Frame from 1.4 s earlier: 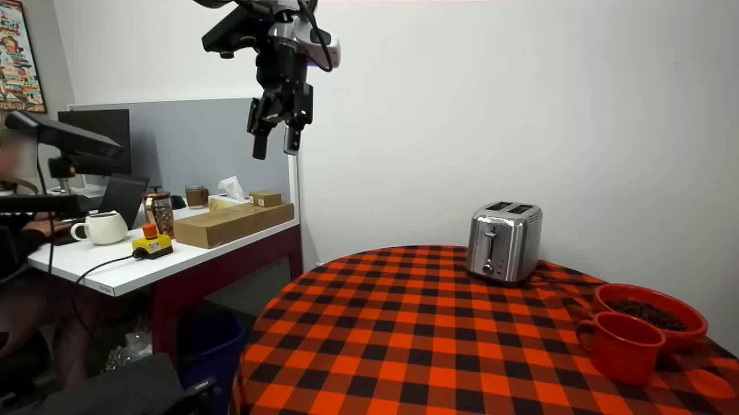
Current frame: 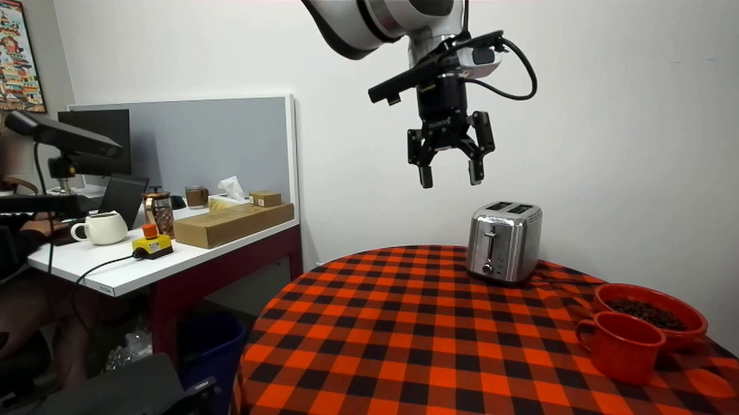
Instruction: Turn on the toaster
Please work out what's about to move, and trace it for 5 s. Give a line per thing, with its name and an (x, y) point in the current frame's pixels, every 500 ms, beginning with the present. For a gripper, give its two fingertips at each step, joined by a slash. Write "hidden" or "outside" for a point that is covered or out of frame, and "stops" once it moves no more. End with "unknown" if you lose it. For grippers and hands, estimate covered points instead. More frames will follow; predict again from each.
gripper: (474, 185)/(430, 189) (512, 195)/(469, 197) (514, 202)/(475, 203) (513, 203)/(475, 203) (513, 213)/(476, 211) (507, 219)/(477, 216) (500, 232)/(490, 231) (496, 228)/(495, 228) (496, 230)/(495, 230) (497, 234)/(496, 234) (496, 241)/(495, 241)

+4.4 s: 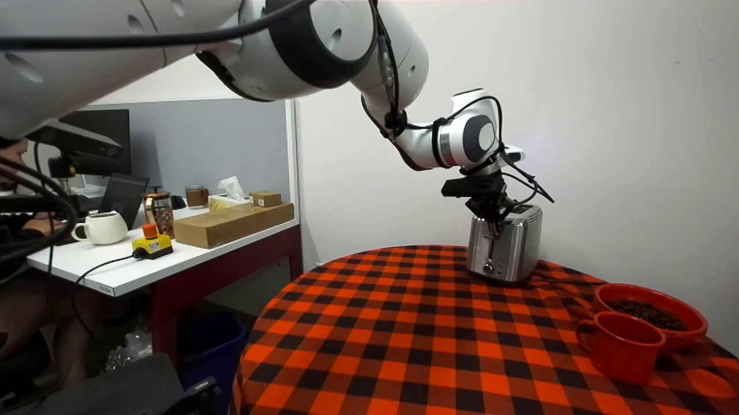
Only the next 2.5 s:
toaster lever: (490, 237) (490, 242) (488, 257) stops
gripper: (497, 233)/(496, 233) (496, 238)/(495, 238) (493, 255)/(492, 255) (494, 256)/(491, 256) (506, 259)/(485, 256) (503, 246)/(471, 239)

